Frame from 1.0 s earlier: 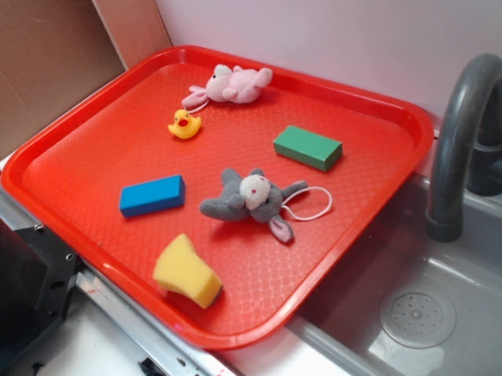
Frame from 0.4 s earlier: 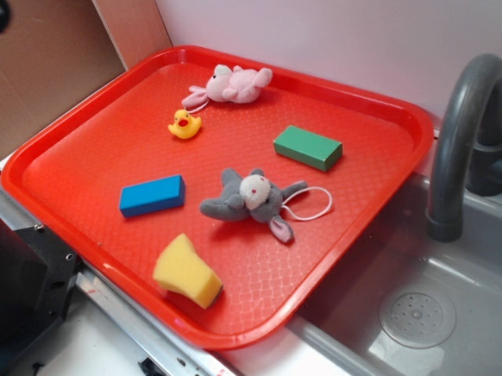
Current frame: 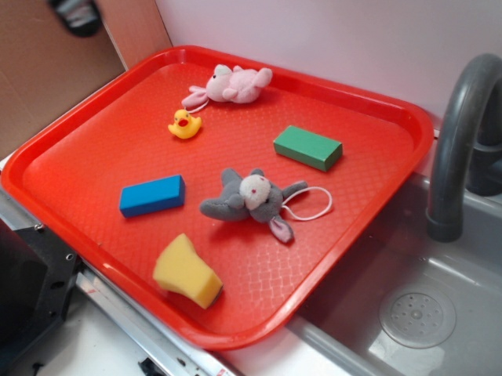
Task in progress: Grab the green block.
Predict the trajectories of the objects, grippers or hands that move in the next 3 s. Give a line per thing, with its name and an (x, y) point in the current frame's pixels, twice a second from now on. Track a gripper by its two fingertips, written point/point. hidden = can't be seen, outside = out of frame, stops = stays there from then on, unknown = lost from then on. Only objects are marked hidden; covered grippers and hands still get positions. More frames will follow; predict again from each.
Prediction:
green block: (308, 147) (308, 147) (308, 147) (308, 147) (282, 118) (210, 51) (140, 16)
black robot gripper: outside (204, 56)/(224, 17) (281, 147)/(315, 105) (293, 159)/(320, 124) (274, 129)/(285, 108) (207, 64)/(210, 43) (144, 30)/(138, 9)

